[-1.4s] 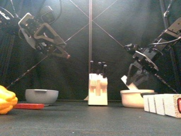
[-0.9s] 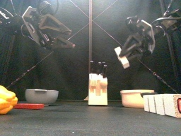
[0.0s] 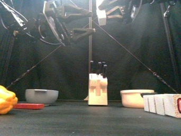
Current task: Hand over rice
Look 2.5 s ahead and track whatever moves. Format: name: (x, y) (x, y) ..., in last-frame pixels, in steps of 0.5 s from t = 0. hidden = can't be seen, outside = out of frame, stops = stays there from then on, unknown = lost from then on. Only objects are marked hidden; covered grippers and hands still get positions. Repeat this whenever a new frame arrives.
white rice box: (101, 12) (98, 11) (97, 12) (98, 14) (99, 15) (100, 16)
robot's left gripper: (82, 21) (87, 21) (88, 15) (88, 15) (81, 15) (80, 16)
robot's right gripper: (109, 5) (106, 3) (104, 5) (104, 5) (110, 13) (112, 17)

